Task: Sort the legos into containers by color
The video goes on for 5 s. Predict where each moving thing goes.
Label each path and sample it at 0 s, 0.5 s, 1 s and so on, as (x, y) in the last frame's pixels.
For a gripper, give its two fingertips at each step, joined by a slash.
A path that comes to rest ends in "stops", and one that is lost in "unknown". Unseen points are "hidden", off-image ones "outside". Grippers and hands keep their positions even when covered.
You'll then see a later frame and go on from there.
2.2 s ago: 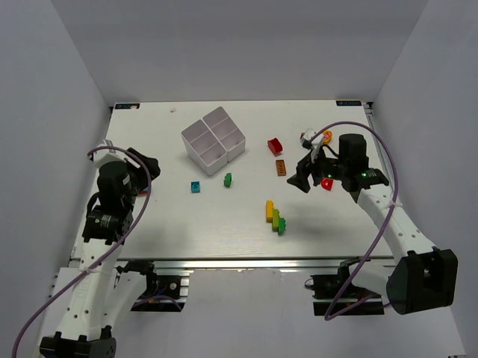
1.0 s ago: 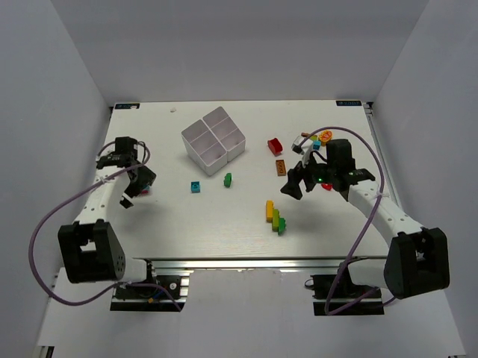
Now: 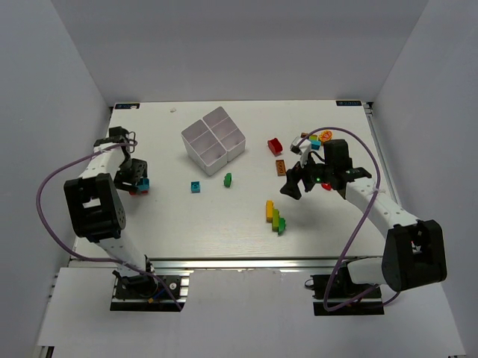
long red lego brick: (139, 192) (140, 188) (169, 172) (198, 163) (214, 161) (219, 160) (224, 146) (224, 108) (219, 104) (214, 102) (212, 106)
round blue printed lego: (141, 185) (143, 183) (168, 176) (193, 172) (208, 172) (213, 172) (211, 171) (202, 171) (194, 174) (186, 177) (185, 179)
robot's left gripper: (138, 194)/(144, 178) (141, 192)/(144, 184) (169, 178)/(174, 170) (204, 174)/(207, 172) (216, 174)/(218, 172) (219, 173)/(221, 172) (215, 172)/(218, 171) (204, 172)/(210, 170) (193, 177)/(200, 174) (189, 180)/(195, 176) (189, 182)/(195, 178)
robot's right gripper: (280, 190)/(292, 175) (281, 190)/(292, 175) (262, 187)/(268, 179) (226, 169)/(232, 172) (221, 169)/(222, 168) (220, 169)/(221, 169) (226, 151)/(226, 150) (223, 114)/(229, 110) (217, 115)/(224, 110) (213, 110)/(219, 105) (211, 113)/(217, 108)

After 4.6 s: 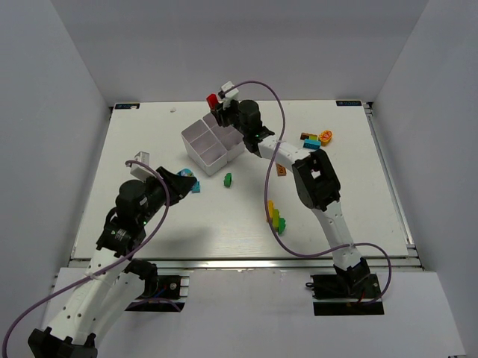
long red lego brick: (213, 103) (212, 109) (211, 122) hidden hidden hidden hidden hidden hidden hidden hidden
robot's left gripper: (189, 181)/(195, 178) (189, 182)/(195, 179) (189, 182)/(195, 178) (187, 157)/(194, 152) (186, 122)/(196, 122) (190, 124)/(198, 130) (189, 123)/(196, 129) (189, 123)/(196, 130) (188, 122)/(198, 131) (185, 113)/(185, 113) (166, 174)/(187, 160)
robot's right gripper: (212, 110)/(218, 105) (211, 113)/(218, 108) (209, 117)/(220, 109) (219, 118)/(235, 103) (250, 146)/(250, 146) (259, 156)/(259, 156) (261, 159)/(261, 159) (262, 160)/(262, 160) (264, 162)/(264, 162) (262, 170)/(266, 161) (261, 161)/(273, 149)

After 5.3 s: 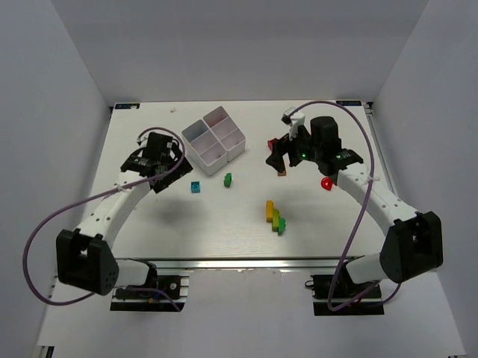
small teal square lego: (195, 186) (195, 186) (195, 186) (193, 185) (187, 176) hidden (193, 136) stops
robot's left gripper: (167, 184)/(188, 171) (180, 184)/(198, 178) (187, 189)/(201, 186) (188, 189)/(197, 187) (184, 169)/(193, 166) (187, 125)/(196, 120) (188, 135)/(196, 131) (185, 137)/(197, 131) (187, 122)/(197, 115) (174, 160)/(193, 148) (170, 190)/(187, 176)
robot's right gripper: (266, 161)/(282, 148) (276, 164)/(291, 153) (276, 164)/(292, 154) (277, 166)/(292, 157) (279, 165)/(288, 159) (283, 164)/(284, 163) (283, 164)/(284, 163) (283, 164)/(284, 163) (282, 169)/(294, 159) (302, 152)/(317, 147) (324, 173)/(339, 174)

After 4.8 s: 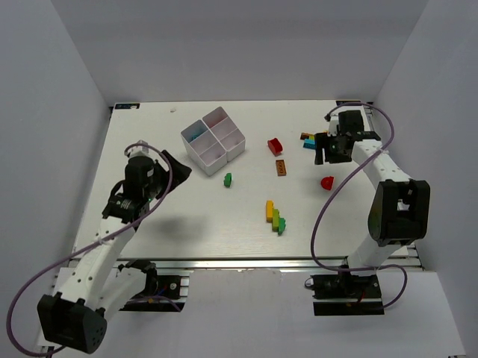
rounded red lego: (327, 183) (327, 183) (328, 182) (327, 180) (325, 179) (323, 178) (319, 178) (288, 140) (280, 133) stops
robot's left gripper: (171, 181)/(189, 168) (167, 194)/(184, 180) (168, 194)/(184, 178) (169, 194)/(185, 178) (170, 193)/(186, 178) (170, 193)/(186, 178) (170, 194)/(186, 178) (170, 194)/(186, 179) (171, 195)/(187, 180) stops
robot's right gripper: (316, 163)/(333, 161) (323, 178)/(334, 180) (324, 180)/(332, 181) (321, 181)/(334, 181) (321, 180)/(337, 177) (313, 185)/(328, 182) (318, 183)/(326, 181) (312, 173)/(316, 172) (289, 145)/(301, 142) (275, 134)/(289, 132) (272, 133)/(284, 131)

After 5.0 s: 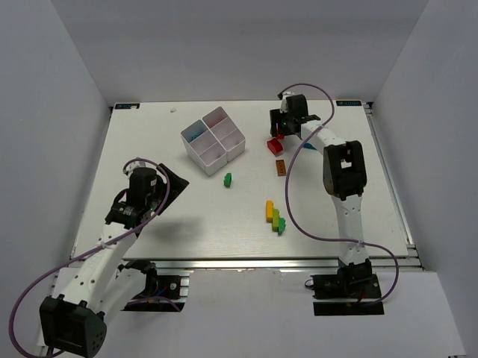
rounded red lego: (280, 133) hidden (256, 105) stops
robot's left gripper: (171, 199)/(187, 182) (171, 198)/(186, 182) (170, 198)/(186, 182) (170, 196)/(186, 180) (173, 191)/(188, 176) (172, 190)/(188, 175) (180, 183)/(197, 170) (191, 165)/(207, 154) (200, 154)/(215, 143) stops
robot's right gripper: (272, 133)/(284, 131) (271, 135)/(281, 134) (269, 130)/(270, 130) (262, 121)/(270, 118) (261, 123)/(273, 120) (257, 120)/(274, 114) (249, 109)/(265, 105) (251, 96)/(266, 100) (253, 97)/(263, 107) stops

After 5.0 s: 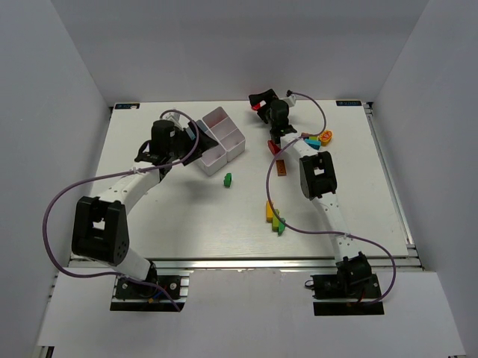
robot's left gripper: (202, 154)/(217, 143) (203, 156)/(218, 146) (203, 153)/(217, 142) (197, 148)/(212, 139) (188, 151)/(196, 146) (178, 165)/(191, 157) (178, 172)/(189, 164) stops
robot's right gripper: (251, 96)/(261, 107) (254, 96)/(264, 107) (256, 98)/(270, 104) (253, 91)/(270, 86) (281, 104)/(295, 96) (283, 143)/(297, 135) (277, 148)/(290, 141) (275, 155)/(288, 149) (273, 156)/(284, 150) (273, 154)/(284, 149) (273, 149)/(282, 145)

